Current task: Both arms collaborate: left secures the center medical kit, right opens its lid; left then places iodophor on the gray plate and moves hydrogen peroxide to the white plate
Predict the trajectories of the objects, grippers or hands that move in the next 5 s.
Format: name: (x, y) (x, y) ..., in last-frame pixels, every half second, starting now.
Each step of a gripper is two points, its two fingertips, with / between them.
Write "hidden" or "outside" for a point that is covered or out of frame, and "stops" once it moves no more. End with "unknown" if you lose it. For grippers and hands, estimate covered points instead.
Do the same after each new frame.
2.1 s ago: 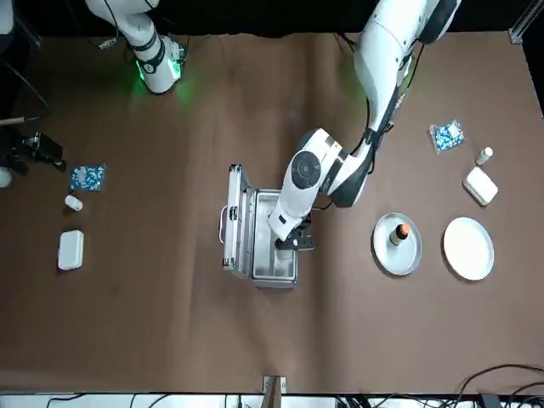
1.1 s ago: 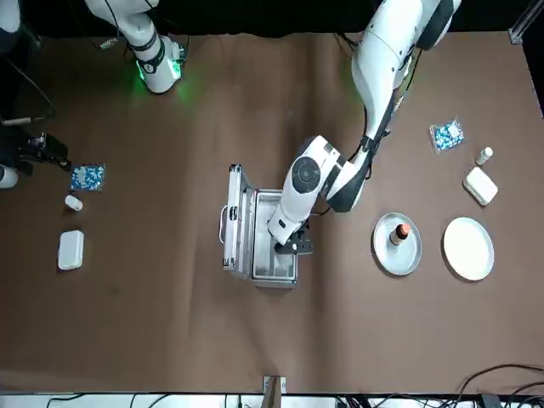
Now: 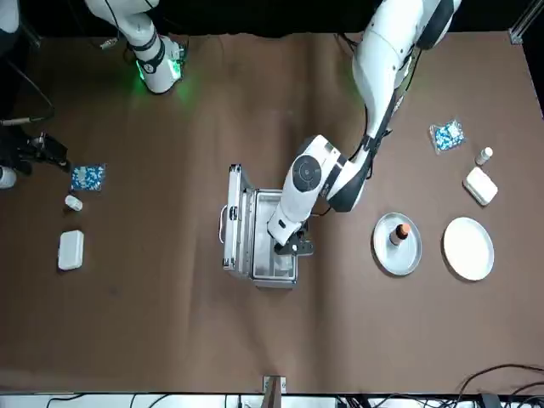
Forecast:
white bottle with teal label: (285, 247) (290, 244) (305, 241) (332, 237) (367, 233) (404, 229) (441, 222) (456, 217) (463, 216) (473, 220) (485, 229)
right gripper: (280, 241)/(290, 241) (284, 237)/(295, 236) (299, 234)/(309, 231) (325, 229)/(335, 224) (359, 225)/(367, 218) (397, 222)/(401, 215) (436, 217)/(438, 211) (453, 214)/(454, 208) (462, 215)/(463, 207) (474, 221)/(474, 211) (490, 230)/(485, 219)

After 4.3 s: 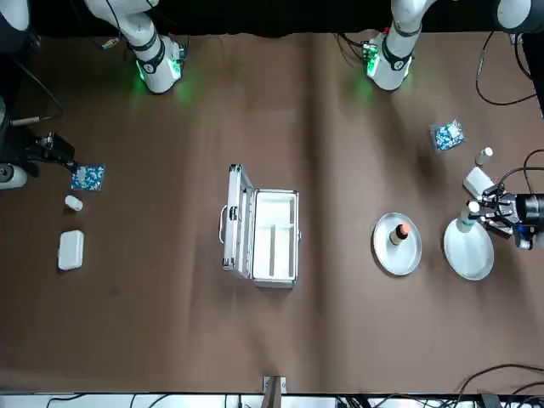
white bottle with teal label: (468, 217) (481, 226) (483, 232) (479, 236) (476, 237) (477, 239) (477, 239) (477, 239) (477, 239) hidden hidden
right gripper: (469, 218)/(471, 208) (485, 227)/(482, 217) (487, 234)/(483, 223) (483, 239)/(479, 228) (480, 240)/(476, 229) (484, 245)/(475, 225) (499, 250)/(484, 220) (476, 250)/(469, 218) (440, 249)/(445, 216) (417, 241)/(430, 207) (417, 231)/(435, 200)

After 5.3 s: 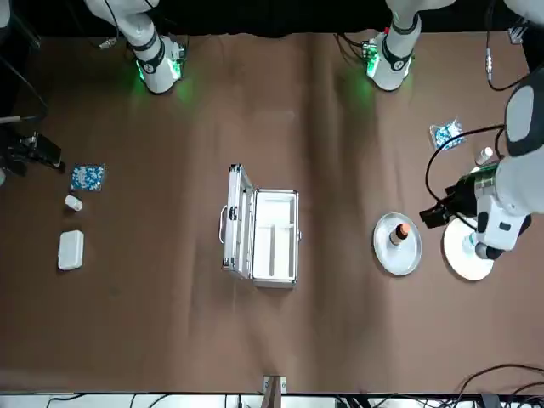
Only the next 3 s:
right gripper: (428, 224)/(447, 197) (442, 197)/(459, 182) (440, 188)/(456, 175) (437, 181)/(451, 169) (439, 181)/(453, 170) (444, 180)/(457, 169) (445, 175)/(459, 165)

